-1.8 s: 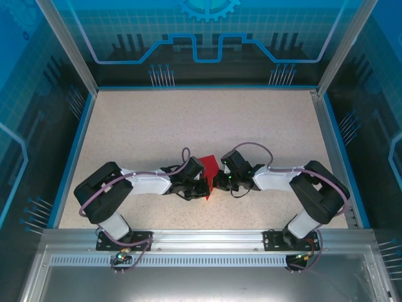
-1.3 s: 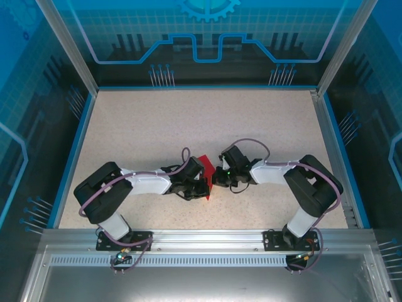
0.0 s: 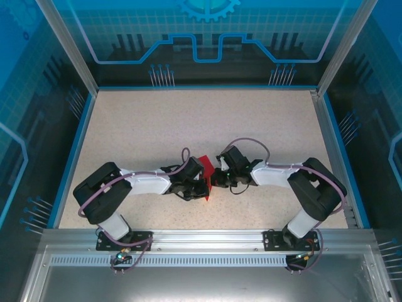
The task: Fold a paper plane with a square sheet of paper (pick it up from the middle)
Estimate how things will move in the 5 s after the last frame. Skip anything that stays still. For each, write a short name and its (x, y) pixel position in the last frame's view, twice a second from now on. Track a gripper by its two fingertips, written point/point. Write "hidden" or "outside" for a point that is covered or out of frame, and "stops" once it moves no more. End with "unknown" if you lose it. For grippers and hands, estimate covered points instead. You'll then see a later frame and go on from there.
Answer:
red folded paper: (203, 174) (202, 175) (202, 175) (202, 175) (201, 176) (201, 176) (205, 176) (213, 175) (219, 174) stops
robot's left gripper: (207, 195)/(207, 195) (206, 195)/(207, 195) (206, 195)/(207, 195) (206, 195)/(207, 195) (196, 191)/(203, 190) (166, 184)/(179, 177) (167, 184)/(181, 178) (180, 186)/(195, 184) (201, 173)/(212, 178) (211, 172)/(216, 177) (209, 172)/(214, 178)
robot's right gripper: (211, 183)/(211, 183) (210, 185)/(210, 185) (212, 178)/(212, 178) (218, 163)/(218, 163) (216, 159)/(217, 159) (193, 160)/(196, 159) (202, 163)/(204, 163) (229, 169)/(234, 170) (231, 166)/(240, 169) stops

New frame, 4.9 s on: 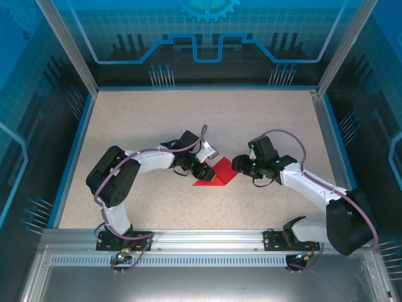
robot's left gripper: (209, 173)/(214, 177) (209, 170)/(214, 177) (212, 174)/(213, 174) (213, 169)/(214, 169) (211, 166)/(212, 166) (209, 167)/(211, 167) (195, 160)/(206, 164) (204, 172)/(212, 181) (208, 172)/(214, 181) (210, 176)/(214, 182) (211, 178)/(213, 180)
robot's right gripper: (234, 166)/(243, 169) (234, 166)/(243, 169) (234, 168)/(243, 171) (227, 170)/(235, 175) (223, 174)/(230, 179) (218, 173)/(222, 176) (223, 175)/(223, 175) (222, 172)/(223, 172) (220, 172)/(221, 173) (219, 171)/(220, 172) (221, 166)/(227, 173)

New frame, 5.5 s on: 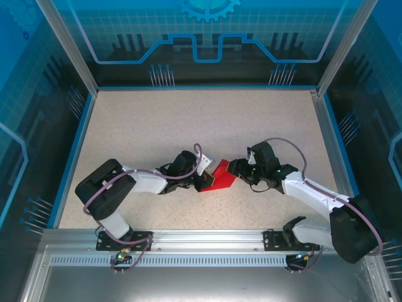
red folded paper: (219, 177) (219, 178) (219, 178) (215, 174) (211, 169) (207, 159) (217, 165) (224, 171) (226, 173) stops
robot's left gripper: (213, 179)/(214, 180) (213, 180)/(214, 180) (213, 179)/(214, 180) (210, 180)/(211, 180) (199, 171)/(200, 171) (192, 163)/(193, 163) (206, 168)/(207, 168) (214, 176)/(214, 176) (216, 173)/(217, 173) (217, 177)/(219, 177) (214, 179)/(218, 179)
robot's right gripper: (228, 169)/(236, 174) (221, 177)/(229, 180) (217, 174)/(224, 178) (216, 172)/(223, 175) (215, 168)/(223, 172) (219, 164)/(227, 168) (227, 161)/(237, 165) (225, 172)/(233, 175) stops

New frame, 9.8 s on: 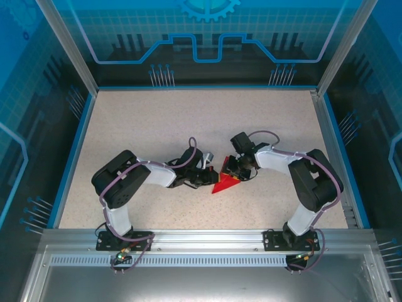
robot's right gripper: (226, 173)/(232, 177) (225, 174)/(231, 177) (224, 173)/(230, 176) (223, 172)/(230, 175) (224, 169)/(225, 170) (223, 175)/(223, 175) (224, 173)/(225, 173) (236, 158)/(236, 159) (239, 146)/(240, 146) (224, 175)/(224, 175) (223, 176)/(223, 176)

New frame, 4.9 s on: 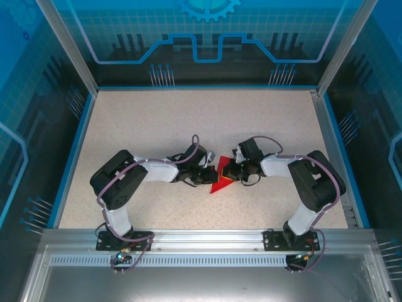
robot's left gripper: (217, 180)/(218, 180) (219, 185)/(220, 185) (216, 189)/(216, 189) (215, 190)/(215, 190) (213, 192)/(213, 192) (215, 182)/(216, 182) (216, 185)/(216, 185) (207, 196)/(207, 196) (212, 185)/(212, 185) (211, 190)/(211, 190) (211, 190)/(212, 190)

